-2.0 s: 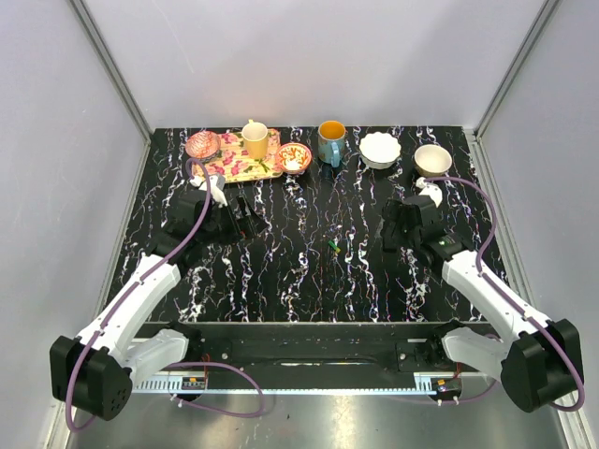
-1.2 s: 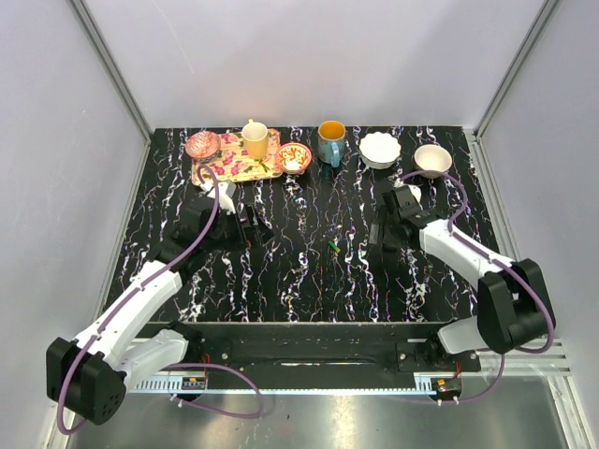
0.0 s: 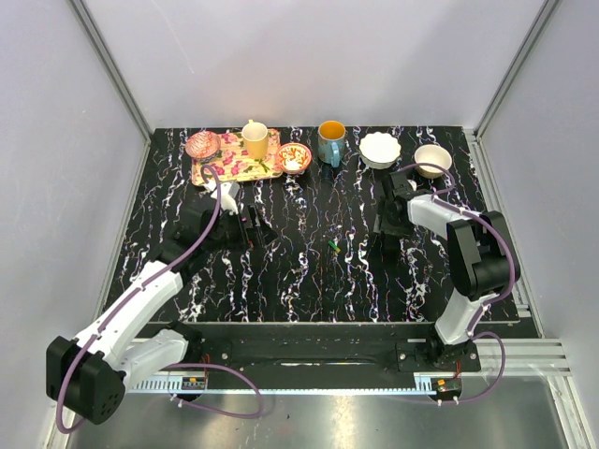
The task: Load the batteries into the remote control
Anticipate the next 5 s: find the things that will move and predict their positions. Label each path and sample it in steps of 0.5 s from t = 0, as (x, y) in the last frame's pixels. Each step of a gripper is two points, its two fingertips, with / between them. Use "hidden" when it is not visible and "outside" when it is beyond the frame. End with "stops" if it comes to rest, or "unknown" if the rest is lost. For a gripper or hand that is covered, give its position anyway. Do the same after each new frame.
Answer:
black remote control: (389, 235) (384, 225) (336, 255) (323, 261) (317, 259) (317, 259) (317, 259) (317, 259) (317, 259) (317, 259) (312, 251)
robot's left gripper: (252, 237)/(277, 235) (251, 237)/(276, 235) (236, 237)/(262, 229) (227, 247)/(252, 235) (227, 251)/(252, 238) (240, 248)/(266, 239) (292, 245)/(319, 241) (301, 249)/(326, 247) (302, 251)/(323, 249) (304, 252)/(321, 250) (308, 252)/(319, 251)
robot's right gripper: (381, 233)/(399, 237) (380, 235)/(390, 237) (331, 268)/(342, 267) (319, 274)/(330, 274) (307, 272)/(328, 272) (312, 251)/(344, 252) (356, 250)/(389, 254) (360, 252)/(392, 256) (360, 253)/(393, 257) (361, 254)/(394, 259) (365, 254)/(397, 259)

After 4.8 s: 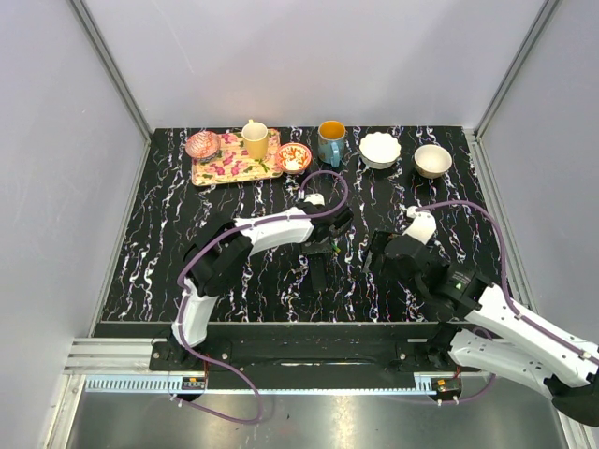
black remote control: (317, 259) (300, 235) (291, 235) (292, 225) (292, 219) (292, 219) (311, 220) (317, 224) (318, 227) (318, 227) (294, 227)
robot's left gripper: (308, 253)/(319, 251) (300, 223)/(311, 220) (286, 214)/(289, 213) (294, 209)/(292, 206) (294, 204)/(292, 202) (295, 204)/(291, 201) (284, 194)/(295, 194) (294, 228)/(317, 223) (310, 224)/(324, 221) (325, 219)/(326, 219) (301, 217)/(303, 217)
robot's right gripper: (365, 254)/(397, 259) (359, 242)/(392, 245) (313, 240)/(336, 237) (294, 245)/(308, 238) (288, 245)/(299, 240) (288, 245)/(293, 243) (310, 244)/(320, 240) (318, 248)/(330, 244) (314, 254)/(326, 249) (315, 252)/(327, 247) (311, 251)/(337, 242)

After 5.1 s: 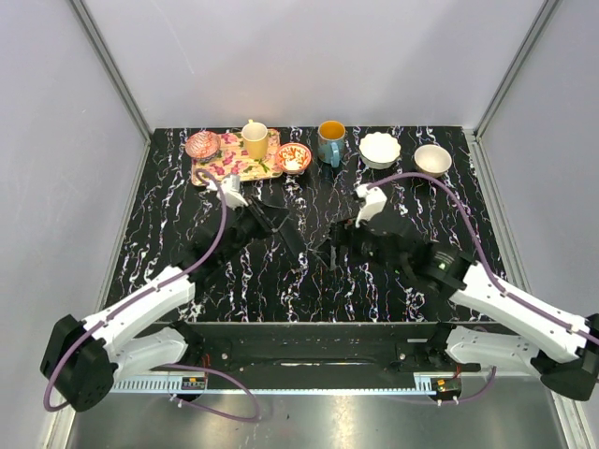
black remote control: (285, 226) (280, 223) (278, 220) (278, 220) (276, 218) (276, 218) (279, 222) (288, 225) (294, 227) stops
robot's left gripper: (287, 211)/(289, 210) (281, 203)/(283, 203) (281, 200)/(283, 200) (281, 200)/(282, 200) (280, 199)/(281, 199) (278, 198)/(280, 198) (279, 205)/(281, 205) (295, 214)/(296, 213) (301, 213)/(301, 212) stops
robot's right gripper: (316, 249)/(342, 241) (309, 236)/(327, 241) (290, 232)/(302, 239) (287, 228)/(295, 233) (288, 228)/(293, 232) (287, 226)/(294, 232) (292, 227)/(308, 232) (302, 249)/(326, 238) (299, 262)/(322, 250) (300, 259)/(317, 250) (301, 258)/(313, 252)

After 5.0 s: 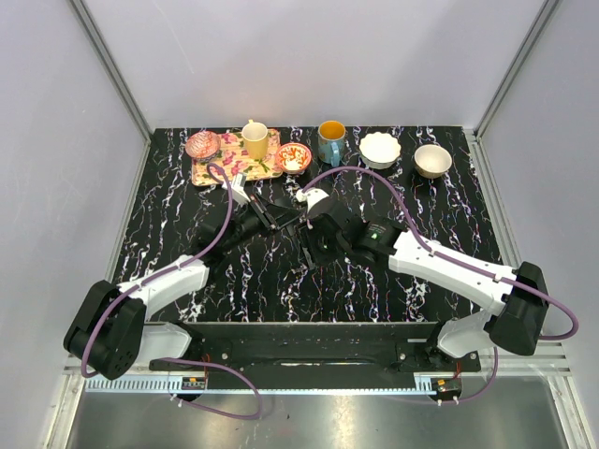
black remote control: (294, 227) (289, 224) (276, 228) (268, 263) (270, 269) stops
black battery cover: (307, 248) (317, 250) (351, 247) (376, 248) (379, 243) stops
robot's left gripper: (300, 213)/(301, 212) (296, 209)/(297, 209) (285, 213)/(286, 212) (275, 247)/(276, 246) (278, 252)/(278, 252) stops
robot's right gripper: (301, 258)/(313, 252) (307, 255)/(319, 249) (345, 249)/(358, 246) (370, 256)/(382, 255) (376, 249)/(388, 248) (374, 249)/(389, 248) (364, 242)/(384, 240) (332, 244)/(346, 240) (331, 242)/(340, 239) (335, 244)/(337, 243) (336, 243)/(337, 243)

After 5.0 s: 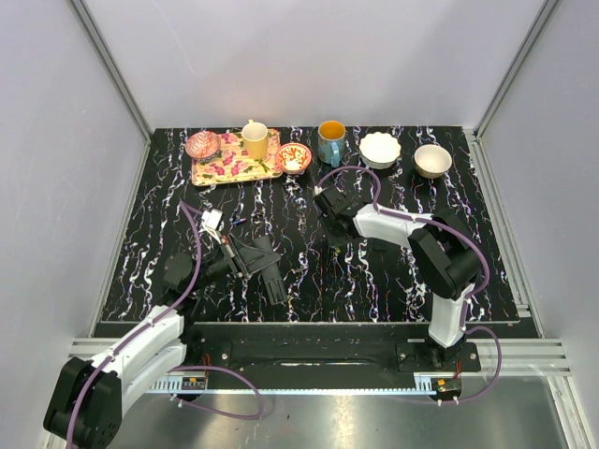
black remote control: (271, 270) (271, 270) (271, 270) (271, 272) (274, 264) (281, 251) (297, 231) (302, 226) (304, 225) (306, 225) (309, 222)
green and yellow battery: (334, 246) (337, 246) (339, 247) (339, 247) (339, 242) (338, 234) (325, 245) (313, 247) (312, 244) stops
robot's left gripper: (280, 254)/(280, 254) (280, 254)/(280, 254) (279, 254)/(279, 254) (279, 255)/(279, 255) (279, 256)/(279, 256) (285, 240)/(285, 239) (305, 214)/(305, 213) (310, 210)/(310, 209) (312, 211)/(313, 210) (314, 211)/(315, 210) (317, 207)/(318, 206)
robot's right gripper: (336, 243)/(337, 243) (337, 246)/(344, 244) (336, 241)/(343, 239) (337, 244)/(343, 242) (338, 243)/(339, 243) (342, 228)/(342, 228) (323, 234)/(323, 234) (311, 236)/(311, 236) stops

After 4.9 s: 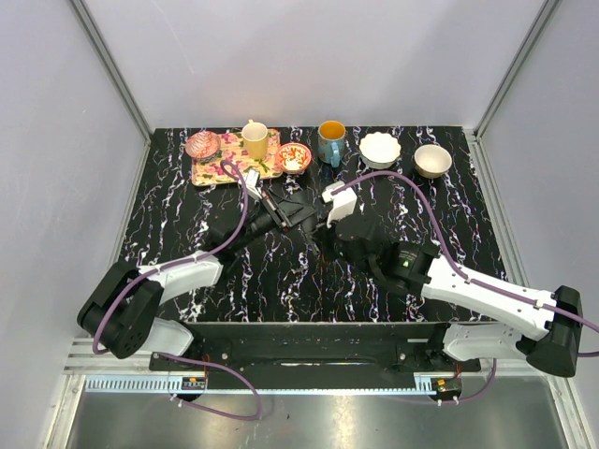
robot's right gripper: (313, 234)/(313, 234) (313, 237)/(313, 237) (313, 238)/(314, 237) (307, 243)/(318, 239) (302, 239)/(321, 232) (304, 230)/(327, 222) (329, 221)/(354, 222) (313, 228)/(331, 234) (310, 222)/(325, 231) stops

